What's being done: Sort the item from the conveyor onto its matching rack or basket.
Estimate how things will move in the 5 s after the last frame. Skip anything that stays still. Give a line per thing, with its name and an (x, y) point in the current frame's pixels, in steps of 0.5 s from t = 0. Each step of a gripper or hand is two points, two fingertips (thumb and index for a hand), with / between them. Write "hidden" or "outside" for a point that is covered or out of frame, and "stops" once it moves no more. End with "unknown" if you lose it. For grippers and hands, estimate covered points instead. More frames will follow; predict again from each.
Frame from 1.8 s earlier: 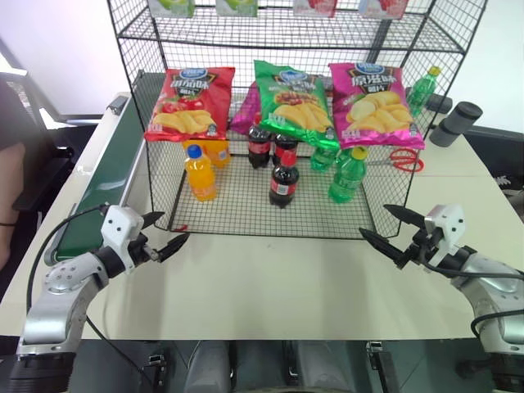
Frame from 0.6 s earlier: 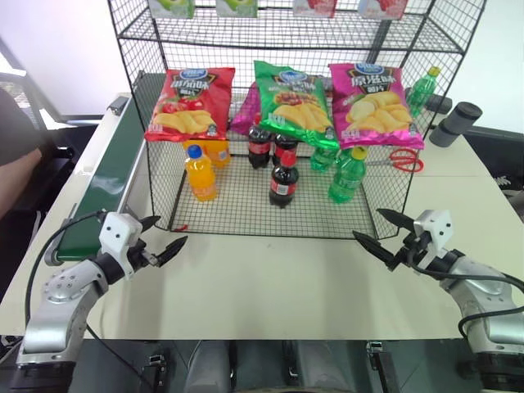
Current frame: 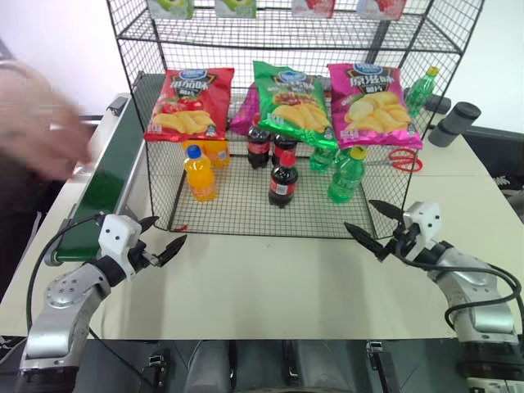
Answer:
cola bottle with red cap: (283, 180) (283, 180) (282, 179) (209, 123) (136, 66) (119, 55) (124, 77) (121, 94) (111, 111) (101, 129) (89, 151)
left gripper: (160, 216)/(187, 234) (155, 214)/(184, 232) (156, 209)/(185, 227) (157, 206)/(186, 224) (158, 204)/(187, 221) (149, 203)/(181, 217) (129, 197)/(163, 208) (89, 191)/(129, 194) (65, 199)/(107, 192) (57, 203)/(99, 193) (59, 204)/(100, 195)
right gripper: (368, 201)/(344, 223) (370, 197)/(345, 219) (368, 192)/(343, 214) (367, 191)/(342, 212) (366, 190)/(341, 210) (361, 189)/(335, 210) (353, 186)/(327, 207) (342, 187)/(318, 209) (327, 190)/(305, 214) (321, 190)/(299, 214) (320, 190)/(298, 214)
human hand: (92, 133)/(93, 157) (293, 157)/(309, 170) (288, 155)/(295, 163) (205, 97)/(215, 102) (121, 40)/(136, 41) (97, 23)/(112, 20) outside outside outside outside outside

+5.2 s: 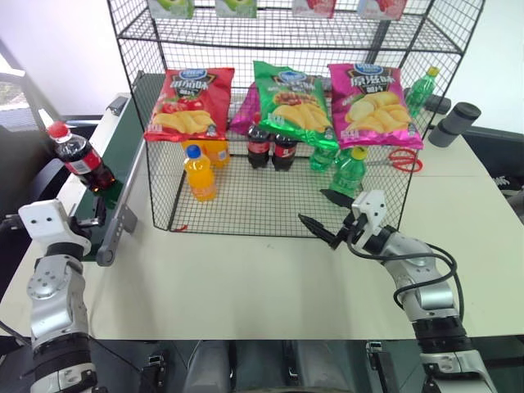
cola bottle with red cap: (84, 161) (70, 191) (66, 167) (150, 169) (255, 210) (268, 216) (272, 203) (280, 184) stops
left gripper: (60, 205)/(101, 196) (62, 205)/(99, 195) (67, 180)/(101, 171) (148, 181)/(178, 188) (247, 213)/(266, 240) (256, 216)/(273, 247) (234, 206)/(253, 235) (195, 194)/(223, 215) (204, 196)/(232, 218) (207, 195)/(235, 217) (202, 194)/(230, 214)
right gripper: (320, 190)/(298, 214) (318, 191)/(297, 215) (301, 197)/(283, 228) (279, 199)/(265, 234) (264, 200)/(248, 232) (268, 201)/(250, 226) (274, 190)/(254, 208) (283, 178)/(263, 183) (284, 173)/(261, 177) (300, 174)/(272, 182) (327, 183)/(303, 208)

